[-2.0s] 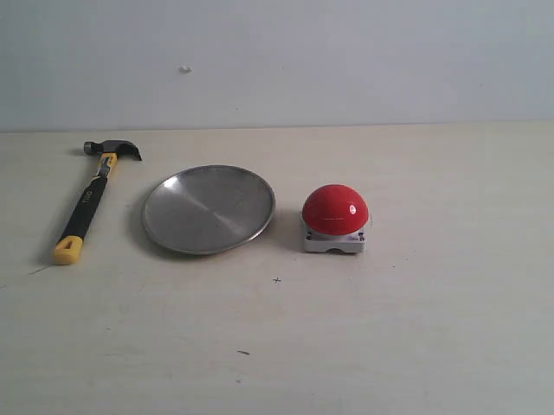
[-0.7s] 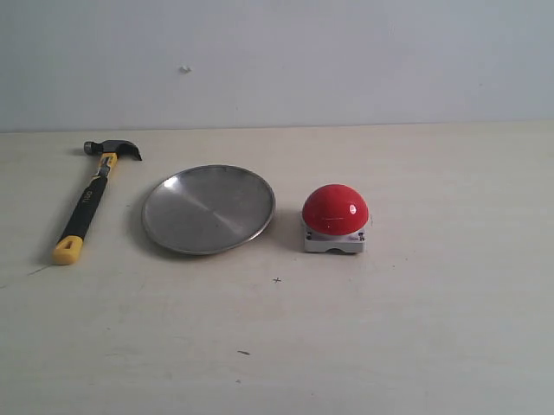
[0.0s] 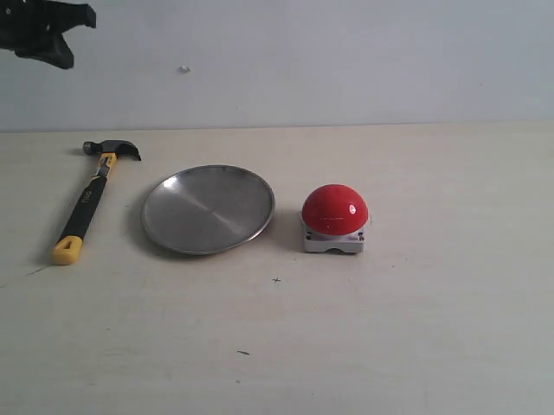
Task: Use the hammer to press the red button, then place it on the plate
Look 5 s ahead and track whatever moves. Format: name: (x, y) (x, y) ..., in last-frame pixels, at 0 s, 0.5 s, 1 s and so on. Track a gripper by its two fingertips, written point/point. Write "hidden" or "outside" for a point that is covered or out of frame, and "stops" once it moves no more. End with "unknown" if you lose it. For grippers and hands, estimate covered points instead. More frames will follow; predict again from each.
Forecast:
black and yellow claw hammer: (91, 198) (91, 198) (91, 198) (91, 198) (91, 198) (88, 199) (81, 189) (70, 127) (72, 98) (52, 53) (27, 63)
robot's left gripper: (68, 61)/(68, 61) (100, 146)/(100, 146) (79, 164)/(108, 164) (89, 167)/(116, 167) (93, 176)/(119, 175) (95, 179)/(114, 179) (93, 173)/(112, 173) (88, 138)/(107, 138) (103, 110)/(121, 108) (92, 27)/(112, 27) (52, 19)/(75, 21)

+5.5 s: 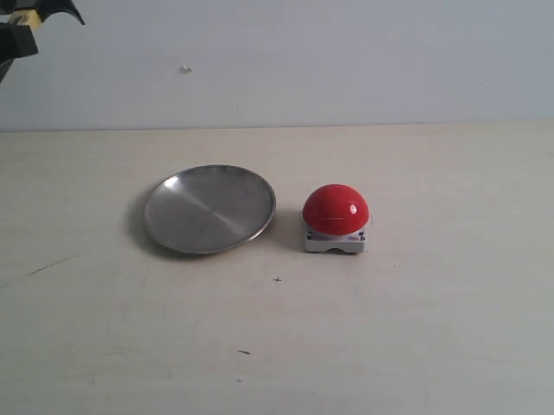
black and yellow claw hammer: (0, 73) (45, 130) (45, 130) (62, 130) (79, 131) (95, 131) (99, 131) (100, 128) (109, 127) (115, 131) (116, 136)
robot's left gripper: outside/(25, 32) (56, 74)/(86, 76) (57, 73)/(86, 73) (73, 73)/(102, 72) (83, 57)/(110, 55) (115, 58)/(140, 55) (121, 58)/(146, 56) (123, 54)/(148, 51) (143, 49)/(169, 52) (146, 48)/(171, 50) (147, 70)/(172, 72)
robot's right gripper: outside outside outside outside (352, 187)/(352, 187) (91, 189)/(133, 205) (48, 157)/(99, 175) (49, 158)/(99, 176) (32, 163)/(83, 179) (45, 164)/(72, 174) (56, 180)/(84, 189)

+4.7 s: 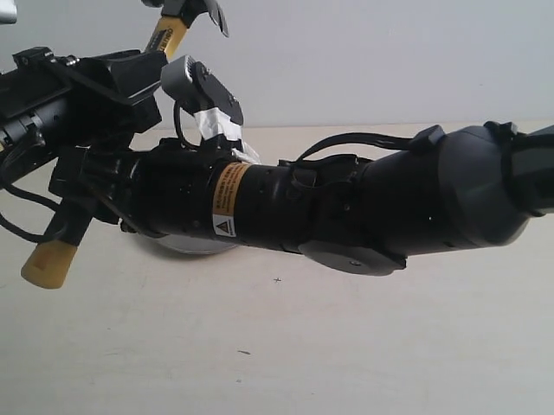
black and yellow claw hammer: (117, 134) (115, 138) (119, 142) (150, 144) (216, 131) (327, 133) (413, 208) (430, 243) (418, 220) (396, 209) (365, 267)
robot's left gripper: (147, 61)/(172, 63) (141, 73)/(166, 75) (120, 67)/(161, 70) (51, 33)/(117, 32) (6, 94)/(8, 95) outside outside outside stops
robot's right gripper: (50, 171)/(78, 181) (63, 190)/(89, 196) (64, 188)/(90, 195) (99, 196)/(124, 202) (200, 163)/(226, 162) (317, 137)/(345, 131) (418, 267)/(446, 261) (402, 274)/(429, 268) (395, 276)/(421, 271) (378, 216)/(404, 213) (355, 307)/(379, 302)

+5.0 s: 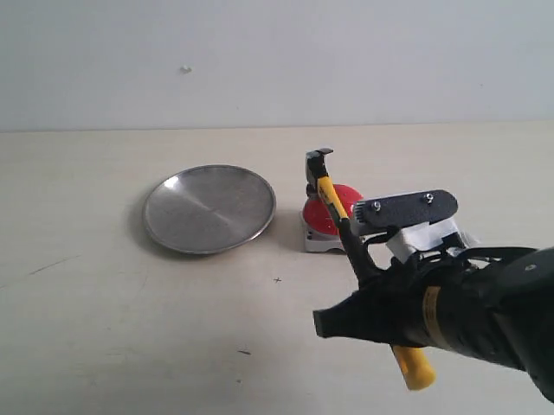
black and yellow claw hammer: (365, 267) (274, 166) (183, 165) (164, 118) (199, 171) (208, 174) (211, 176) (210, 183) (212, 199) (216, 196) (220, 196)
robot's right gripper: (355, 307)/(379, 302) (238, 186)/(263, 186) (164, 199)/(187, 207) (123, 110)/(142, 126) (178, 196)/(195, 208) (182, 194)/(199, 205) (196, 192)/(213, 204) (186, 197)/(202, 209) (189, 213)/(203, 225) (190, 210)/(204, 222) (195, 210)/(209, 222)

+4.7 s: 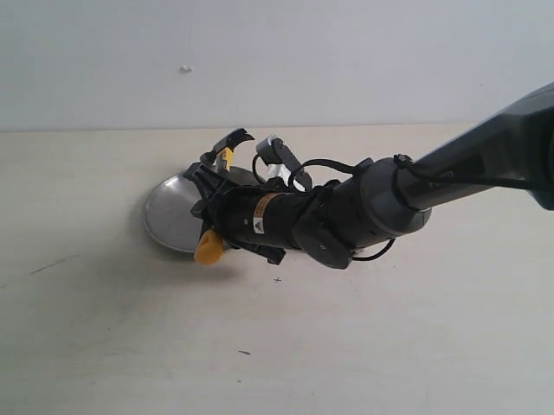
black and yellow claw hammer: (218, 195) (221, 196) (228, 213) (228, 207) stops
robot's right gripper: (194, 208)/(207, 221) (196, 211)/(210, 223) (205, 224)/(227, 237) (219, 222)/(252, 233) (193, 172)/(228, 179) (183, 120)/(184, 120) (224, 159)/(225, 159) (234, 166)/(235, 166) (234, 163)/(235, 163) (360, 84)/(360, 84) outside

